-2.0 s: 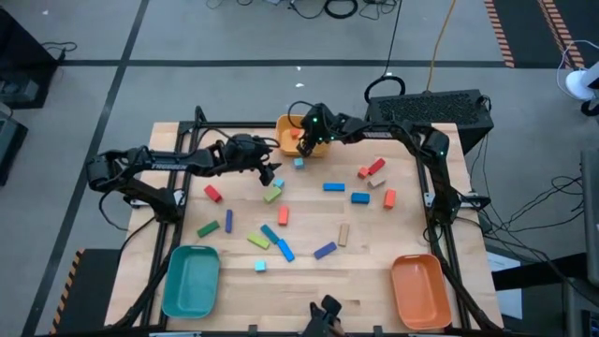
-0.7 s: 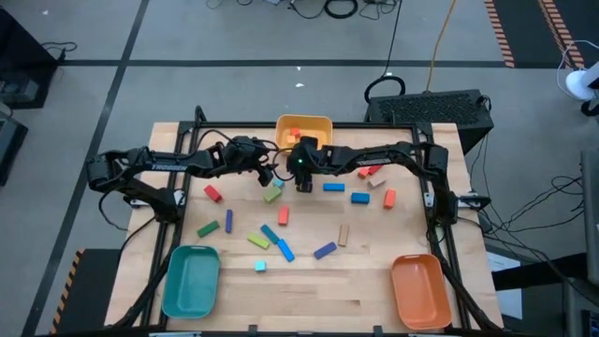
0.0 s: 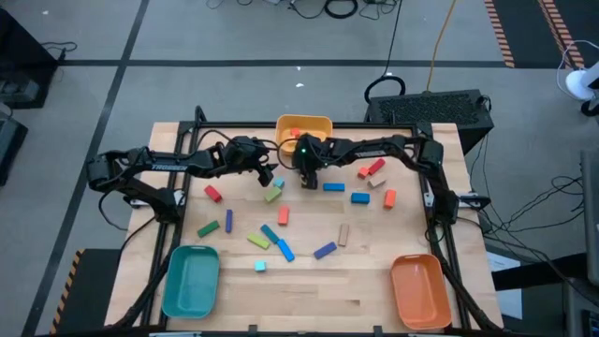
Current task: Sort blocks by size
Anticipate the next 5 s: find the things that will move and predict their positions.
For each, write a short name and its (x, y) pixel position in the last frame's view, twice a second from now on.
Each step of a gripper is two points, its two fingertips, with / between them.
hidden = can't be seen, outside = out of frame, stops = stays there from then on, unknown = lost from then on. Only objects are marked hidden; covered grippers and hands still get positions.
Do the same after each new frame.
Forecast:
light blue cube: hidden hidden hidden hidden (289, 181) (290, 178) (291, 176) (294, 155) (299, 141) (301, 139) hidden
robot's right gripper: (299, 173)/(299, 162) (301, 189)/(300, 178) (300, 193)/(300, 181) (295, 183)/(298, 172) (287, 185)/(289, 175) (289, 186)/(290, 179) (291, 183)/(292, 178) (292, 160)/(294, 154) (299, 140)/(302, 135) (301, 145)/(305, 139) (298, 140)/(304, 133)

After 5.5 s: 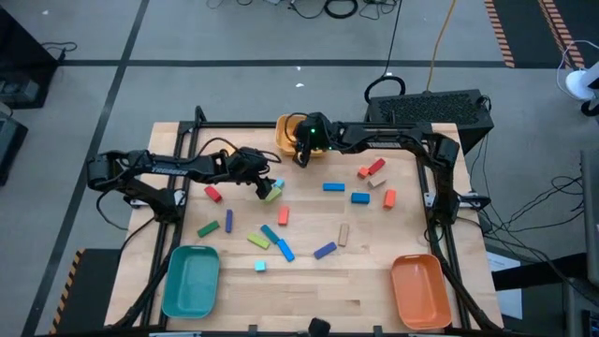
light blue cube: (279, 183) (279, 183) (280, 183) (280, 183) (284, 183) (289, 183) (294, 183) hidden hidden hidden hidden
short light green block: (272, 195) hidden hidden hidden hidden hidden (256, 205) stops
robot's left gripper: (267, 169)/(275, 181) (269, 170)/(279, 182) (274, 174)/(283, 185) (277, 176)/(284, 185) (277, 178)/(281, 183) (293, 182)/(295, 188) (296, 183)/(298, 188) (297, 183)/(299, 189) (298, 183)/(299, 188) (299, 167)/(301, 175) (296, 158)/(298, 166)
robot's right gripper: (291, 146)/(295, 137) (300, 154)/(305, 144) (311, 153)/(316, 144) (309, 155)/(314, 146) (307, 161)/(312, 151) (309, 179)/(310, 168) (304, 193)/(300, 181) (298, 194)/(293, 182) (296, 189)/(294, 182) (298, 174)/(298, 167) (302, 160)/(304, 153)

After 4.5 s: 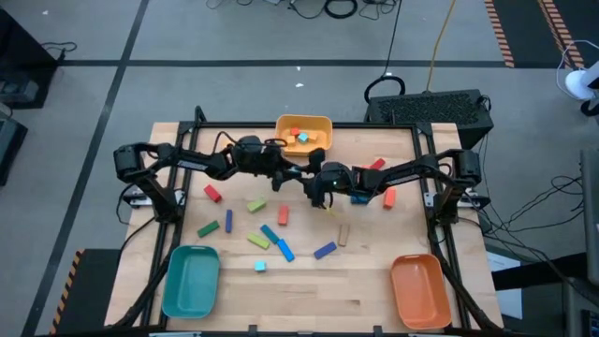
robot's left gripper: (299, 167)/(301, 175) (296, 158)/(298, 166) (295, 150)/(298, 158) (296, 151)/(298, 157) (295, 148)/(298, 154) (292, 160)/(296, 167) (290, 166)/(293, 173) (290, 164)/(293, 172) (291, 163)/(294, 171) (291, 163)/(294, 171) (284, 160)/(288, 167)
robot's right gripper: (298, 174)/(298, 167) (302, 160)/(304, 153) (305, 135)/(309, 129) (300, 137)/(303, 132) (301, 139)/(307, 129) (328, 149)/(332, 139) (355, 166)/(361, 156) (361, 177)/(366, 168) (361, 177)/(364, 171) (351, 170)/(354, 166) (330, 151)/(332, 146)

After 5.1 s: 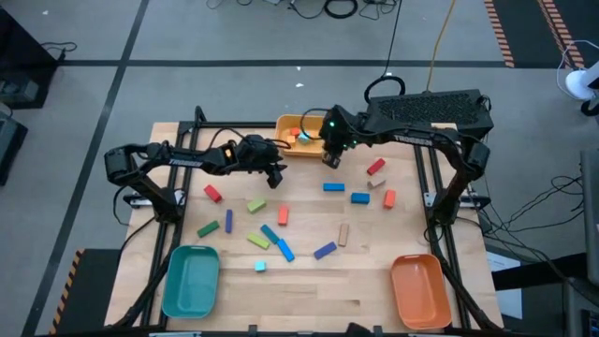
robot's left gripper: (282, 159)/(286, 166) (260, 148)/(266, 155) (250, 148)/(255, 155) (250, 152)/(255, 159) (250, 160)/(255, 167) (252, 164)/(257, 171) (254, 168)/(258, 176) (260, 187)/(263, 196) (258, 223)/(259, 232) (260, 252)/(261, 262) (260, 259)/(260, 269)
robot's right gripper: (326, 147)/(328, 142) (309, 132)/(312, 127) (308, 141)/(310, 135) (305, 145)/(308, 139) (306, 144)/(309, 135) (317, 150)/(319, 141) (332, 181)/(334, 173) (331, 199)/(333, 192) (320, 204)/(320, 196) (319, 213)/(320, 205) (319, 219)/(319, 210)

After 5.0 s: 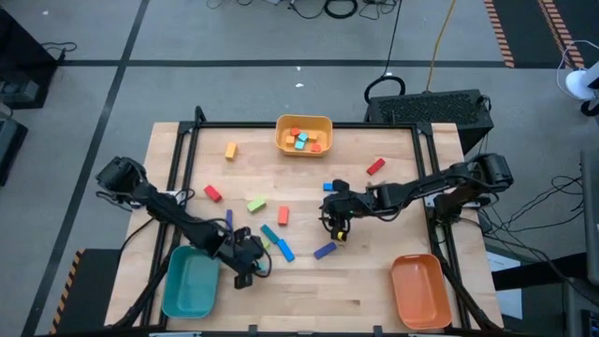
light blue cube: (260, 266) (266, 269) (269, 266) (266, 254) (267, 249) (265, 250) hidden hidden hidden (293, 229) (296, 225)
robot's left gripper: (260, 259)/(260, 269) (266, 264)/(266, 274) (271, 257)/(272, 267) (267, 243)/(268, 255) (267, 238)/(270, 257) (267, 234)/(268, 253) (272, 243)/(270, 258) (274, 243)/(274, 252) (289, 238)/(289, 246) (299, 227)/(299, 234) (301, 223)/(301, 230)
robot's right gripper: (319, 219)/(319, 210) (318, 221)/(318, 212) (317, 220)/(318, 211) (317, 218)/(318, 209) (317, 218)/(318, 209) (317, 218)/(318, 209) (317, 219)/(318, 210) (316, 220)/(317, 211) (310, 235)/(307, 227) (301, 234)/(297, 223) (298, 228)/(296, 217)

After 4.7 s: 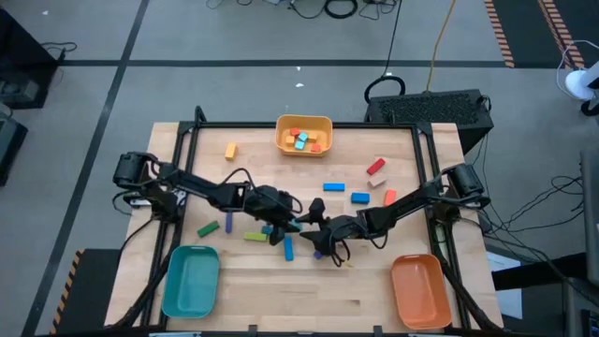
light blue cube: (295, 225) (297, 226) (296, 224) (301, 189) (305, 159) (304, 151) (302, 143) (302, 138) (304, 135) hidden hidden
robot's left gripper: (299, 223)/(299, 230) (301, 223)/(301, 231) (300, 218)/(301, 234) (290, 202)/(292, 218) (278, 193)/(282, 209) (267, 189)/(272, 206) (261, 186)/(266, 203) (259, 184)/(265, 200) (242, 179)/(252, 194) (217, 157)/(233, 167) (217, 151)/(234, 157)
robot's right gripper: (299, 233)/(295, 220) (298, 226)/(296, 218) (297, 224)/(296, 217) (299, 200)/(300, 193) (306, 161)/(308, 154) (299, 144)/(302, 138) (301, 143)/(304, 138) (301, 141)/(307, 131) (296, 134)/(302, 124) (292, 147)/(297, 136) (293, 152)/(297, 140)

